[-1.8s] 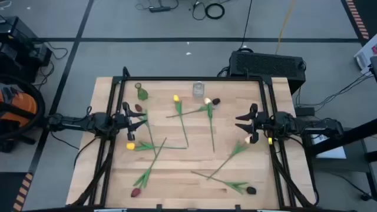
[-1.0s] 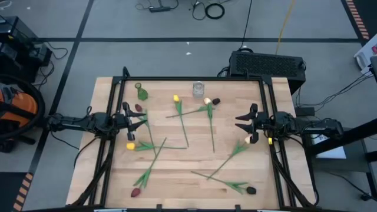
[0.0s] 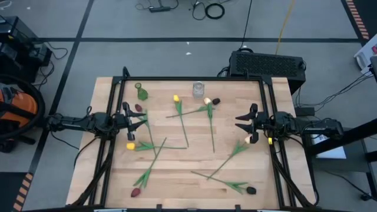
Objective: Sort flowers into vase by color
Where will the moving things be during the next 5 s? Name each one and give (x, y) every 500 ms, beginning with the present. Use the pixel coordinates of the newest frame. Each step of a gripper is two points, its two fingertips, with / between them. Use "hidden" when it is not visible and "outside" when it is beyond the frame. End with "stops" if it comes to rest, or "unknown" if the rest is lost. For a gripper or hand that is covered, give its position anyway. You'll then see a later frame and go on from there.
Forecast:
pale pink tulip: (210, 120) (210, 120) (210, 120) (210, 120) (210, 120) (210, 120) (212, 114) (215, 105) (218, 95) (214, 80) (205, 62)
robot's right gripper: (235, 124)/(235, 119) (235, 124)/(235, 119) (242, 107)/(243, 104) (221, 100)/(221, 99) (211, 95)/(211, 95) (205, 108)/(211, 107) (207, 117)/(215, 115) (209, 116)/(210, 116) (218, 100)/(218, 100) (204, 62)/(204, 62) (198, 52)/(198, 52)

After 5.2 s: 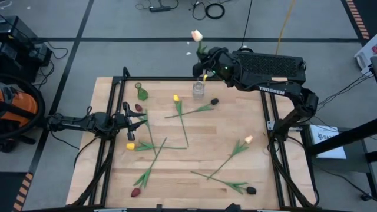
pale pink tulip: (201, 54) (199, 61) (200, 59) (200, 64) (200, 68) (198, 73) (196, 74) (193, 77) (190, 78) stops
robot's right gripper: (198, 52)/(198, 52) (199, 61)/(199, 61) (199, 57)/(199, 57) (202, 60)/(202, 60) (199, 67)/(200, 66) (196, 72)/(198, 71) (195, 74)/(200, 71) (206, 74)/(211, 71) (224, 89)/(229, 87) (227, 110)/(232, 109) (229, 126)/(235, 126)

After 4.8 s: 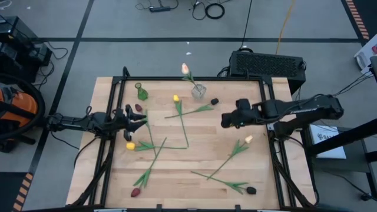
dark red tulip: (147, 125) (147, 125) (147, 125) (147, 125) (147, 126) (148, 127) (149, 127) (157, 116) (155, 92) (147, 71) (140, 52)
robot's left gripper: (147, 117)/(147, 122) (144, 110)/(144, 113) (153, 105)/(156, 107) (146, 119)/(151, 117) (144, 125)/(149, 123) (145, 125)/(150, 124) (149, 123)/(149, 123) (160, 115)/(160, 115) (158, 89)/(158, 89) (143, 68)/(143, 68) (143, 57)/(143, 57)
robot's right gripper: (228, 121)/(234, 120) (231, 129)/(237, 128) (228, 124)/(232, 122) (236, 116)/(240, 113) (236, 118)/(239, 114) (236, 118)/(239, 114) (236, 118)/(239, 115) (236, 118)/(239, 115) (236, 118)/(239, 115) (234, 115)/(237, 112) (233, 114)/(237, 111)

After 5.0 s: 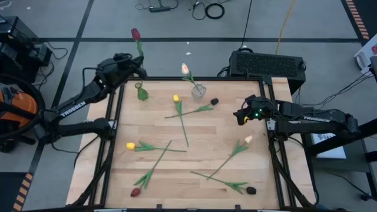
dark red tulip: (140, 52) (134, 48) (132, 51) (131, 55) (130, 60) (132, 68) (132, 71) (131, 71) (131, 71) (129, 69) (127, 67)
robot's left gripper: (143, 57)/(143, 57) (138, 55)/(138, 55) (132, 56)/(132, 56) (132, 61)/(132, 61) (134, 65)/(134, 65) (135, 72)/(135, 73) (135, 74)/(136, 74) (134, 73)/(136, 74) (133, 72)/(137, 75) (131, 76)/(136, 77) (125, 78)/(130, 79)

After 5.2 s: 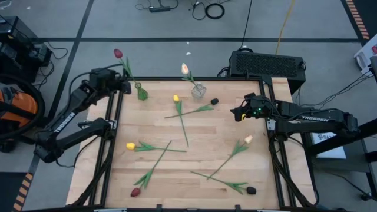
pale pink tulip: (234, 153) (234, 153) (234, 153) (234, 153) (234, 153) (234, 153) (234, 153) (234, 153) (232, 153) (228, 137) (222, 94)
robot's left gripper: (122, 81)/(127, 82) (128, 96)/(132, 96) (141, 94)/(145, 96) (158, 108)/(162, 111) (158, 117)/(161, 121) (154, 122)/(157, 128) (149, 123)/(151, 129) (149, 124)/(151, 130) (149, 125)/(151, 131) (149, 124)/(151, 129) (154, 122)/(156, 127)
robot's right gripper: (230, 110)/(234, 109) (230, 111)/(234, 109) (230, 111)/(234, 109) (230, 119)/(234, 118) (228, 124)/(229, 124) (224, 138)/(224, 138) (234, 153)/(235, 153) (233, 152)/(239, 154) (230, 153)/(234, 154) (220, 139)/(220, 139) (221, 95)/(221, 95)

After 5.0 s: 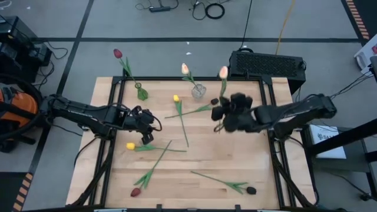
pale pink tulip: (222, 94) (211, 57) (210, 51) (207, 56) (204, 60) (201, 65) (197, 71) (196, 72) (196, 72) (199, 70) (201, 67)
robot's left gripper: (154, 122)/(156, 127) (154, 114)/(157, 118) (154, 111)/(157, 116) (154, 111)/(157, 116) (154, 111)/(157, 116) (154, 111)/(157, 116) (154, 111)/(157, 115) (153, 108)/(157, 112) (153, 108)/(157, 112) (153, 108)/(157, 112) (150, 116)/(153, 121)
robot's right gripper: (221, 95)/(221, 95) (210, 63)/(210, 63) (205, 58)/(205, 58) (204, 59)/(204, 59) (203, 61)/(203, 61) (199, 71)/(199, 71) (196, 77)/(196, 77) (196, 78)/(196, 77) (199, 83)/(200, 79) (210, 83)/(212, 80) (220, 100)/(224, 98)

